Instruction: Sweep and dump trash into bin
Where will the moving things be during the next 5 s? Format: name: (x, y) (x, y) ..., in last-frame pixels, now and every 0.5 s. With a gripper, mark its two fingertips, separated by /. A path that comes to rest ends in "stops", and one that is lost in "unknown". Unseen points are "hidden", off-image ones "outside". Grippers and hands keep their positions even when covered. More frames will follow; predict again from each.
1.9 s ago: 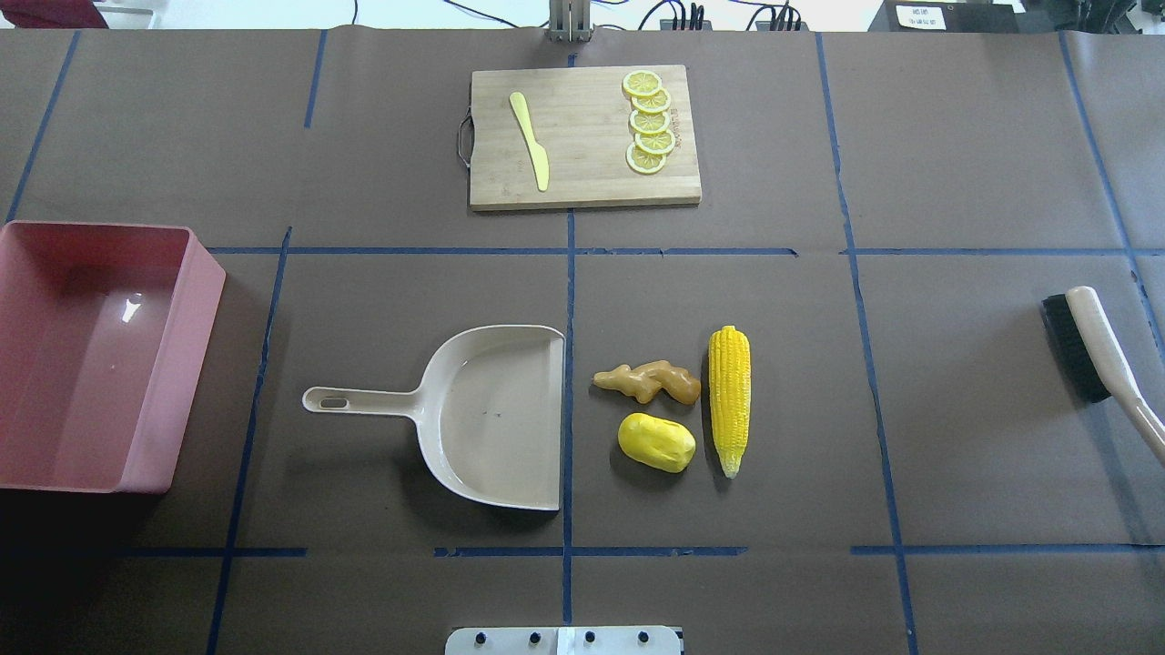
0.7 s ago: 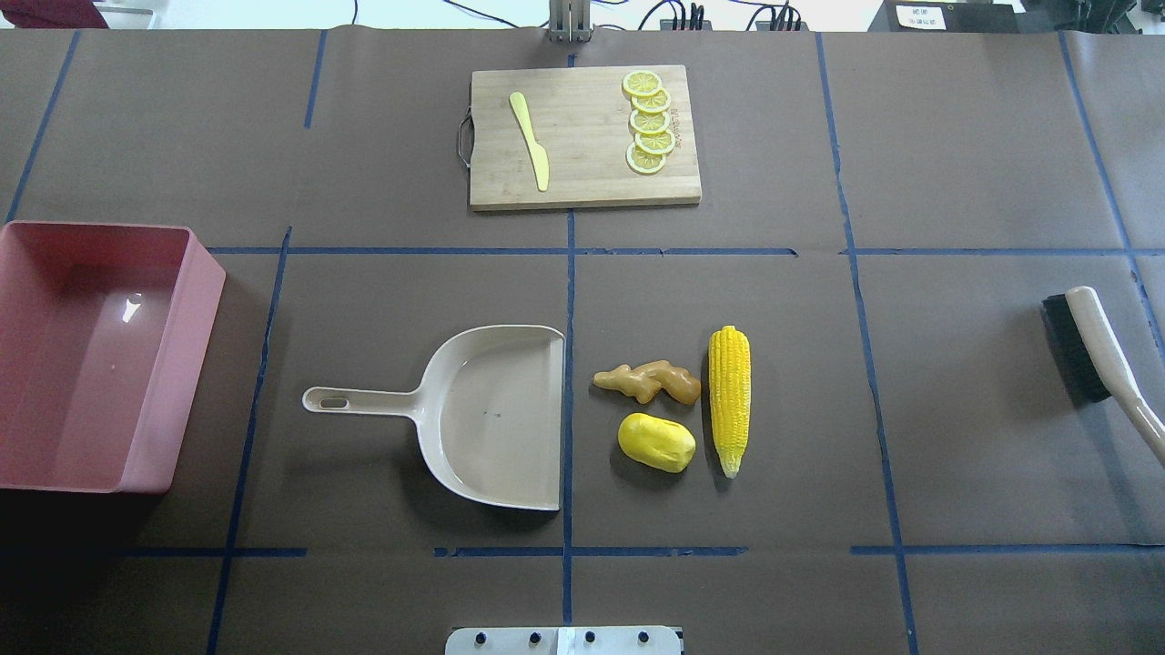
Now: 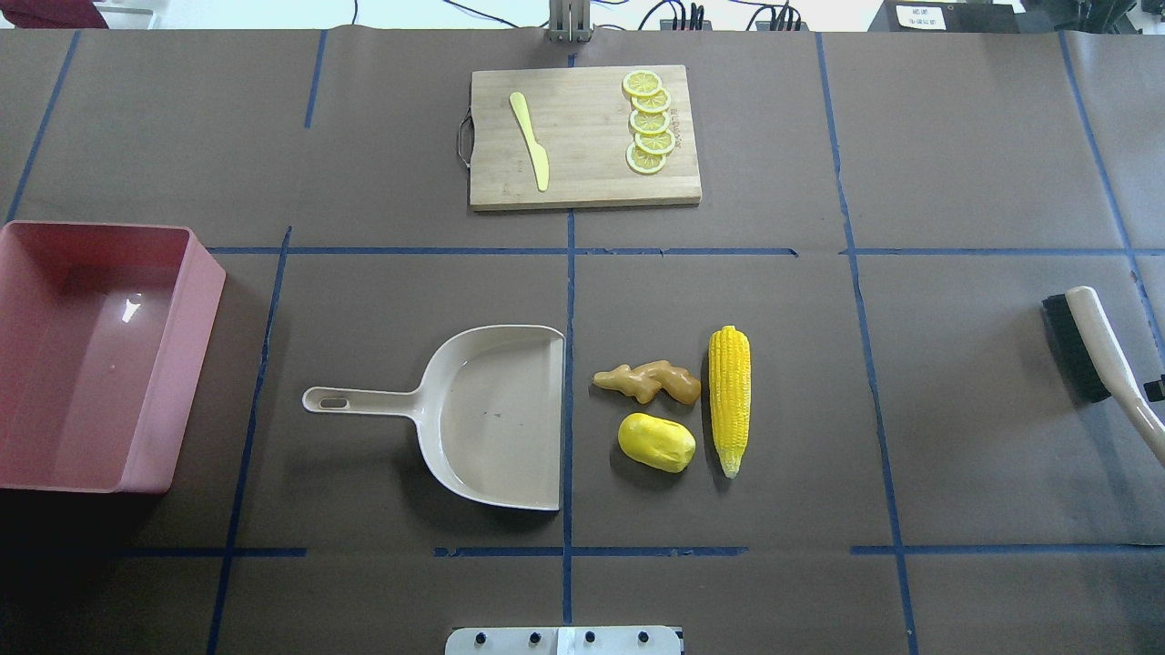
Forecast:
beige hand brush with black bristles: (1105, 368) (1105, 368) (1105, 367) (1104, 362) (1106, 351) (1107, 342) stops
robot's left gripper: outside outside outside outside outside outside outside outside/(26, 210) (173, 213)/(187, 275) (284, 290)/(285, 356) (362, 334)/(364, 403)
robot's right gripper: (1148, 393)/outside (1118, 424)/outside (1108, 441)/(1163, 429) (1119, 436)/(1137, 431) (1122, 418)/(1139, 414) stops

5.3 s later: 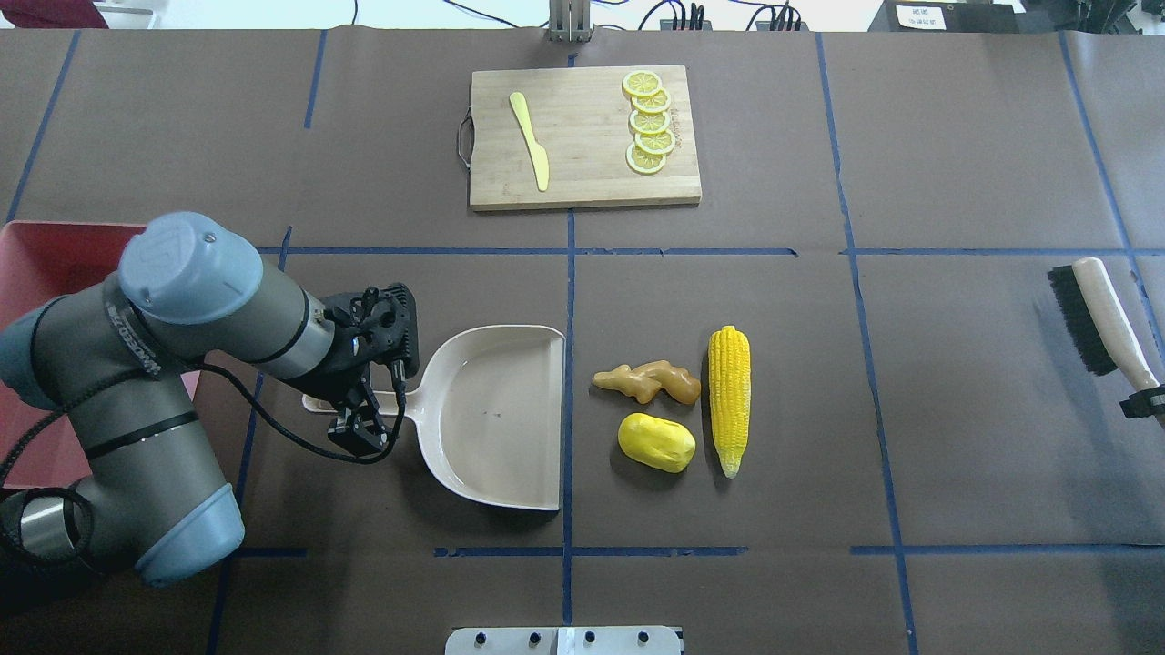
beige hand brush with black bristles: (1110, 338) (1110, 338) (1110, 338) (1110, 338) (1110, 338) (1110, 338) (1110, 338) (1109, 339) (1088, 347) (982, 384) (878, 421)
beige dustpan: (473, 415) (473, 416) (473, 418) (473, 410) (473, 394) (475, 379) (477, 371) stops
robot's left gripper: (386, 363)/(389, 433) (399, 398)/(398, 468) (402, 408)/(402, 474) (397, 405)/(397, 454) (394, 385)/(393, 410) (395, 365)/(392, 390) (404, 352)/(401, 376) stops
robot's right gripper: (1125, 410)/(1143, 406) (1125, 410)/(1143, 406) (1125, 410)/(1143, 406) (1125, 410)/(1143, 406) (1125, 410)/(1143, 406) (1124, 409)/(1142, 406) (1123, 409)/(1141, 405) (1121, 409)/(1139, 405) (1086, 409)/(1105, 407) (975, 448)/(993, 447) (864, 487)/(884, 488)

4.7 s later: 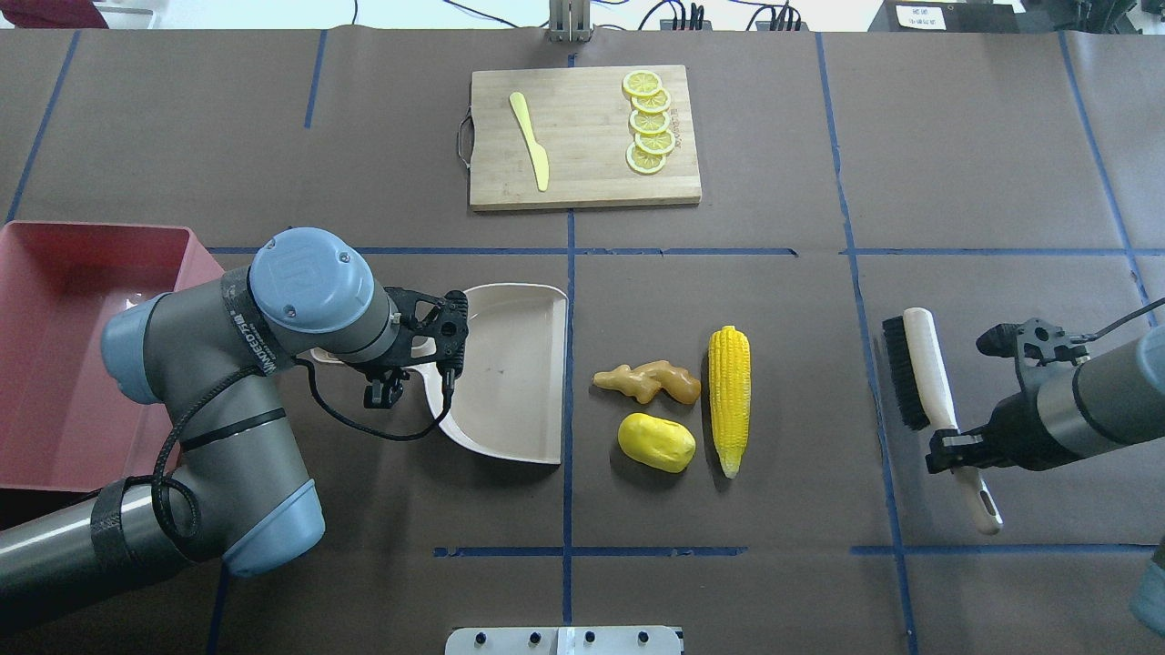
beige hand brush with black bristles: (934, 404) (832, 435) (767, 457) (714, 455) (675, 451) (654, 454) (630, 452) (604, 448) (583, 443) (566, 435) (556, 430)
yellow corn cob: (730, 398) (730, 398) (714, 400) (673, 399) (637, 399) (617, 400) (596, 394) (575, 385) (555, 378) (536, 373) (525, 370)
brown ginger root: (650, 382) (650, 382) (640, 382) (605, 375) (576, 368) (570, 363) (554, 360) (534, 358) (515, 356) (497, 354) (485, 353)
yellow potato: (657, 442) (657, 442) (657, 442) (633, 445) (605, 448) (585, 449) (561, 443) (537, 434) (516, 429) (499, 427) (486, 425)
robot's right gripper: (926, 466)/(944, 466) (820, 496)/(840, 498) (753, 523)/(773, 524) (696, 514)/(716, 514) (653, 508)/(673, 509) (632, 513)/(652, 514) (609, 512)/(629, 514) (578, 506)/(598, 508) (560, 504)/(581, 506) (539, 492)/(560, 494) (532, 486)/(551, 488)

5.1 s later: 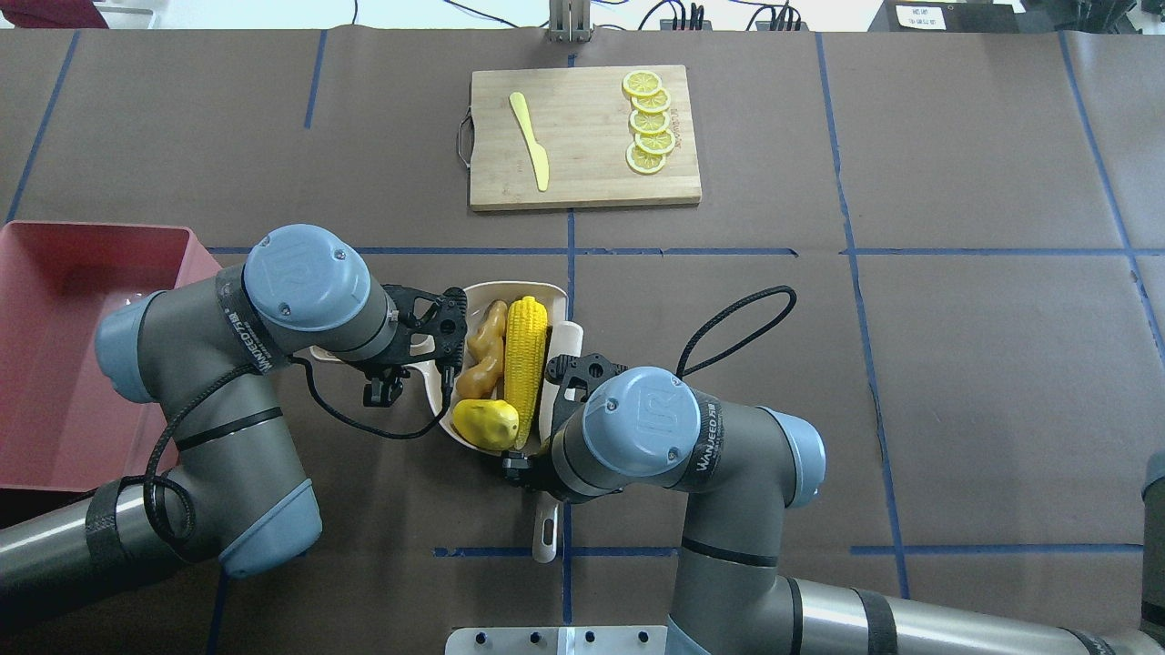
beige hand brush with black bristles: (555, 429) (547, 429) (543, 430) (560, 431) (568, 433) (604, 433) (635, 427) (641, 429) (644, 433) (652, 433) (653, 435)
beige dustpan: (475, 368) (475, 368) (475, 368) (475, 368) (475, 368) (475, 368) (473, 358) (438, 317) (397, 272) (282, 259) (128, 264)
yellow corn cob: (524, 369) (514, 367) (510, 366) (518, 367) (519, 368) (521, 368) (521, 358) (483, 314) (441, 267) (326, 255) (178, 260)
brown ginger root: (484, 353) (475, 351) (471, 351) (471, 356) (471, 356) (470, 355) (470, 345) (431, 309) (387, 270) (270, 258) (117, 258)
yellow potato: (484, 424) (477, 418) (476, 417) (494, 424) (495, 424) (495, 422) (493, 414) (459, 371) (421, 323) (294, 312) (127, 324)
robot's left gripper: (403, 352)/(401, 375) (403, 352)/(401, 375) (403, 352)/(401, 376) (404, 352)/(401, 376) (403, 351)/(401, 375) (403, 351)/(400, 375) (402, 346)/(400, 370) (386, 304)/(386, 329) (318, 281)/(320, 305) (191, 265)/(190, 291) (40, 254)/(32, 281)
robot's right gripper: (529, 486)/(549, 488) (517, 486)/(537, 488) (515, 486)/(536, 488) (533, 490)/(553, 493) (539, 494)/(559, 496) (579, 492)/(600, 494) (622, 483)/(643, 483) (635, 488)/(656, 487) (636, 492)/(656, 491) stops

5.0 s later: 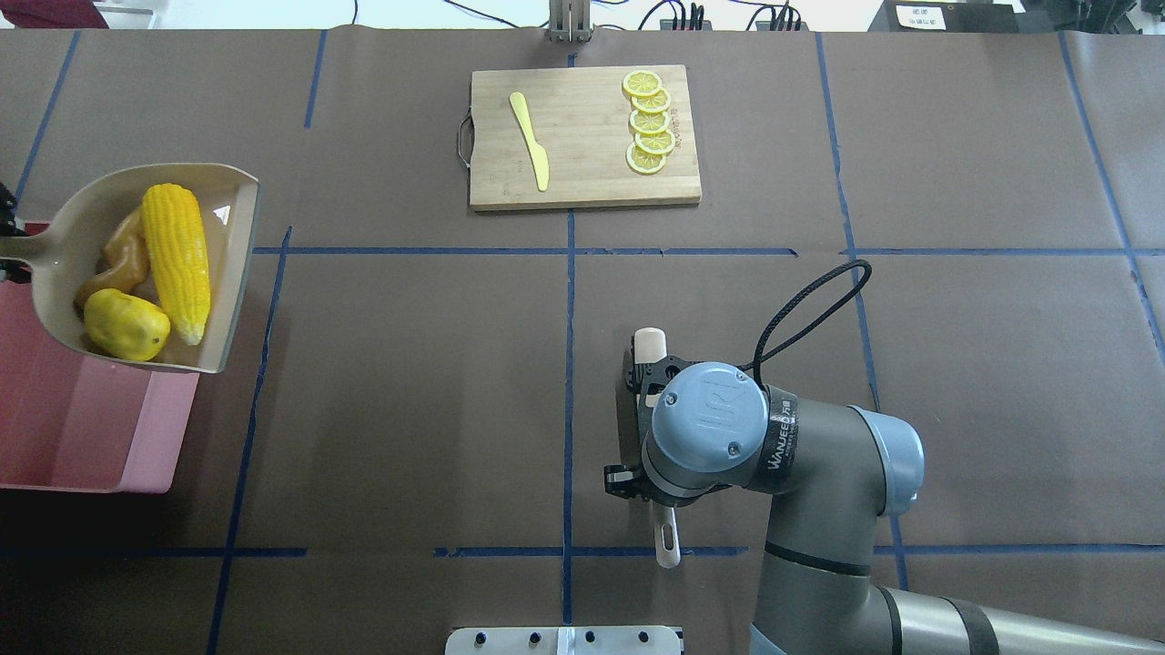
beige dustpan: (127, 264) (73, 262) (18, 261) (5, 266) (5, 273) (5, 280) (5, 274) (4, 264) (4, 256) stops
yellow corn cob: (177, 260) (107, 259) (37, 257) (54, 257) (95, 257) (136, 257) (150, 288) (156, 317) stops
brown ginger root: (116, 258) hidden hidden hidden hidden hidden hidden (61, 301) (122, 317) stops
yellow potato: (126, 324) hidden hidden hidden hidden hidden hidden hidden hidden hidden (120, 444)
robot's left gripper: (39, 254)/(31, 281) outside outside outside outside outside outside outside outside outside outside

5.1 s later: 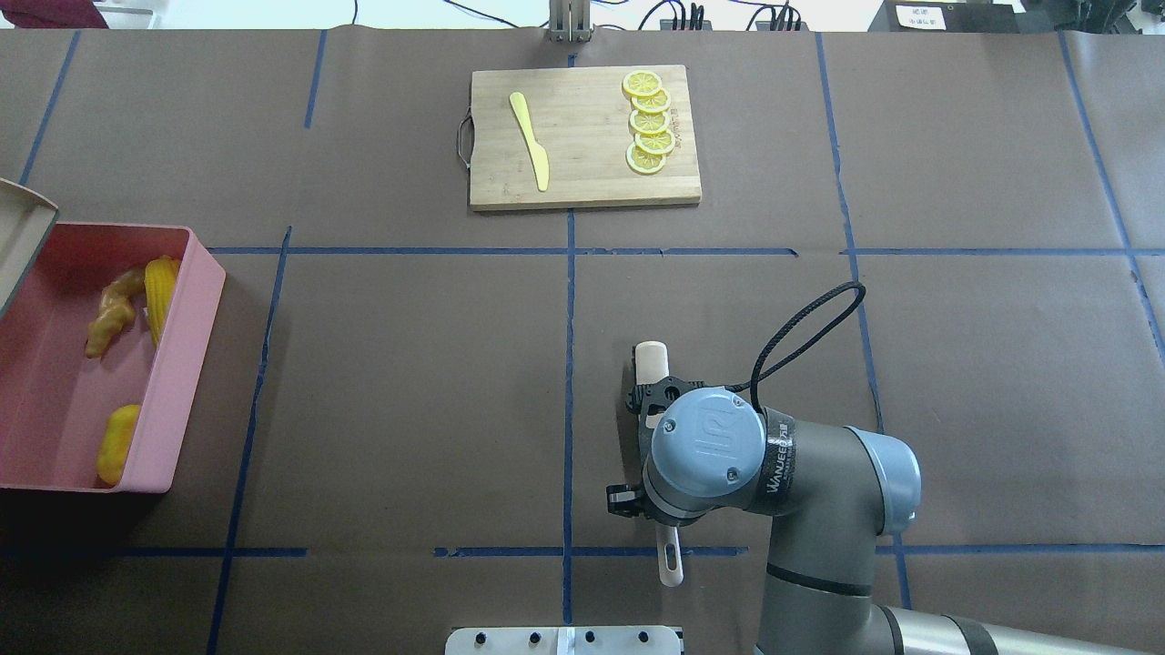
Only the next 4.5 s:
beige dustpan: (5, 251) (14, 275) (28, 276) (63, 238) (180, 253) (296, 289) (383, 331) (449, 373) (468, 390) (467, 392)
yellow potato: (120, 444) (103, 454) stops
robot's left gripper: outside outside outside outside (83, 254)/(81, 282) (208, 300)/(210, 326) (300, 344)/(303, 370) (373, 380)/(374, 405) (391, 379)/(389, 403) (392, 378)/(390, 403)
robot's right gripper: (648, 512)/(668, 510) (647, 510)/(667, 508) (647, 510)/(667, 508) (645, 509)/(665, 507) (645, 512)/(665, 511) (648, 505)/(668, 503) (661, 492)/(681, 490) stops

